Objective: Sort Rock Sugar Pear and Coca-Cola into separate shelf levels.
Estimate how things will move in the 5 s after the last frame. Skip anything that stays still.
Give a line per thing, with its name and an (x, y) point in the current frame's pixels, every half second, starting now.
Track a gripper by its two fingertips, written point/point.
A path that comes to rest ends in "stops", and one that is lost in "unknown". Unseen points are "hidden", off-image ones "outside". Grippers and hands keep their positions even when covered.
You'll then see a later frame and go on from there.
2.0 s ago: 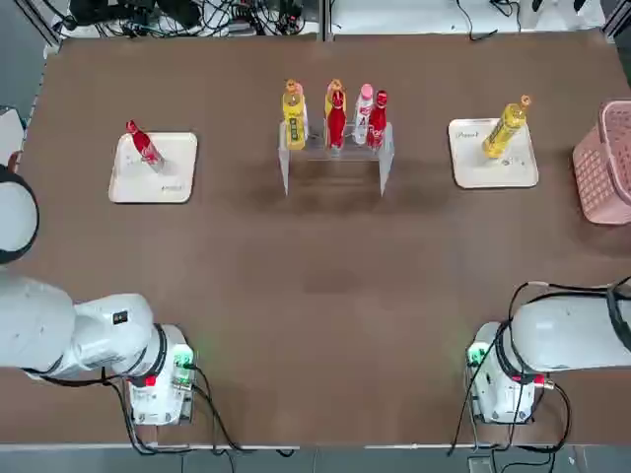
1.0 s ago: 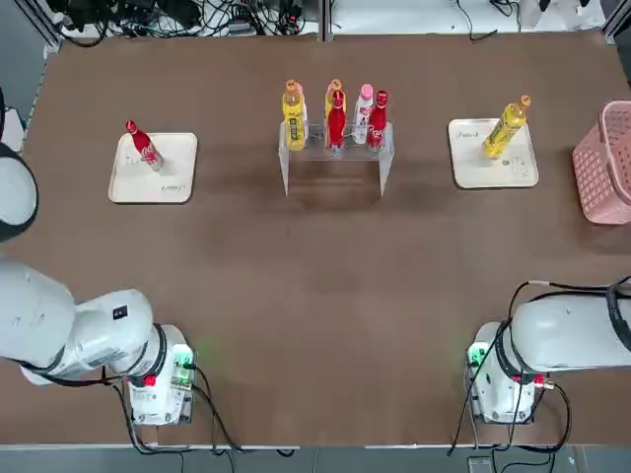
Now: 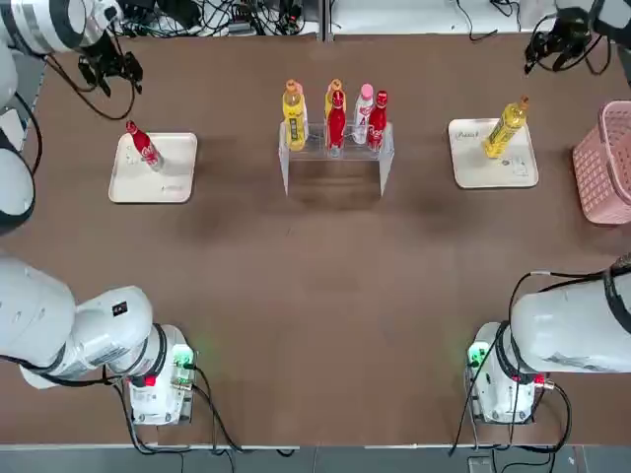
red Coca-Cola bottle: (145, 147) (145, 147) (145, 147) (145, 147) (142, 139) (137, 101) (186, 75) (241, 83) (267, 94) (293, 105) (290, 104)
left gripper: (108, 96)/(139, 93) (107, 129)/(136, 125) (115, 132)/(138, 128) (121, 133)/(138, 129) (122, 124)/(134, 120) (115, 79)/(129, 76) (162, 46)/(178, 42) (221, 53)/(237, 49) (249, 66)/(266, 62) (278, 79)/(295, 75) (275, 78)/(292, 74)
right gripper: (527, 72)/(555, 70) (518, 98)/(543, 95) (515, 105)/(538, 102) (513, 109)/(535, 107) (512, 112)/(532, 111) (515, 114)/(528, 115) (517, 114)/(528, 116) (518, 112)/(529, 113) (517, 109)/(530, 111) (517, 106)/(530, 108) (514, 102)/(532, 103)

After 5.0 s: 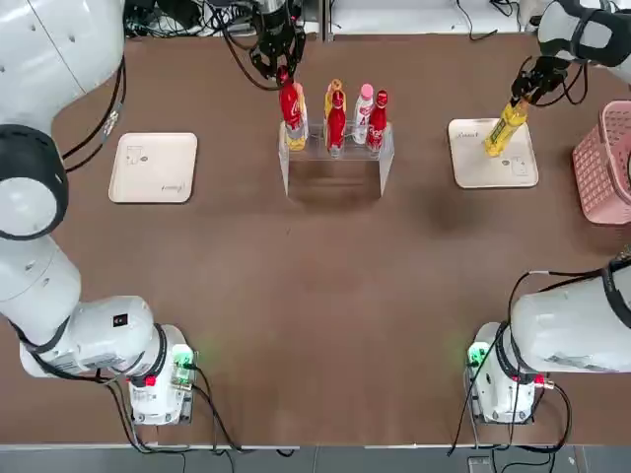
red Coca-Cola bottle: (290, 104) (292, 115) (295, 120) stops
yellow pear drink bottle: (507, 127) (504, 128) (510, 111) (481, 83) (444, 66) (406, 59) (391, 69) (378, 86) (370, 102) (366, 111) (367, 112)
left gripper: (275, 78)/(292, 74) (281, 91)/(297, 88) (279, 92)/(300, 89) (267, 81)/(300, 77) (221, 66)/(259, 63) (156, 50)/(192, 50) (100, 31)/(135, 29) (81, 24)/(116, 22) (77, 27)/(112, 24) (77, 25)/(111, 22) (77, 21)/(111, 18)
right gripper: (514, 102)/(532, 103) (516, 104)/(527, 105) (522, 81)/(534, 82) (492, 47)/(505, 49) (452, 28)/(466, 30) (412, 21)/(426, 23) (393, 35)/(407, 37) (380, 53)/(393, 54) (373, 71)/(386, 72) (367, 81)/(380, 82) (370, 85)/(383, 86)

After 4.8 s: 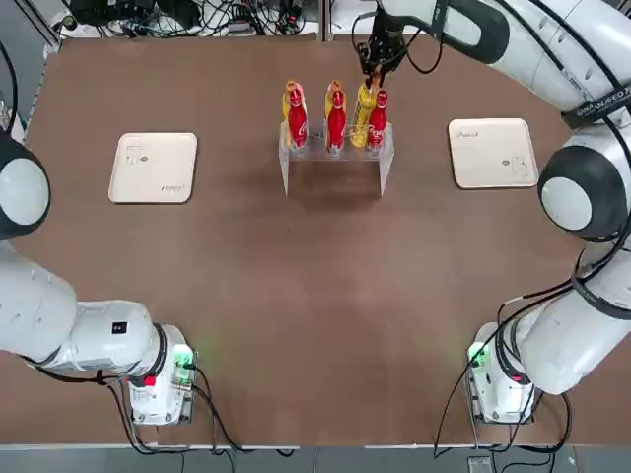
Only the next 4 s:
right gripper: (368, 84)/(381, 85) (373, 87)/(386, 88) (375, 89)/(390, 89) (374, 79)/(395, 81) (384, 42)/(413, 51) (433, 24)/(466, 32) (491, 12)/(528, 15) (538, 3)/(578, 3) (542, 9)/(582, 10)

